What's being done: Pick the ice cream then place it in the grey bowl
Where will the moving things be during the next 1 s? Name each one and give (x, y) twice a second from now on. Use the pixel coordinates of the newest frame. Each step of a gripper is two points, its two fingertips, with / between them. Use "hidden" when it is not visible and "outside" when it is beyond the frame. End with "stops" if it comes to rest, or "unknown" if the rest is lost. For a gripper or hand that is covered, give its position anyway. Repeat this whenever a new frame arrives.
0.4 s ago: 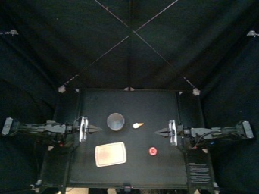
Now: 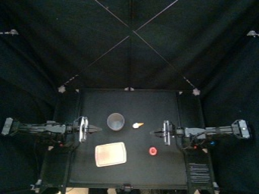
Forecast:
right gripper: (150, 132)/(150, 134) (144, 124)/(143, 136) (141, 118)/(138, 129)

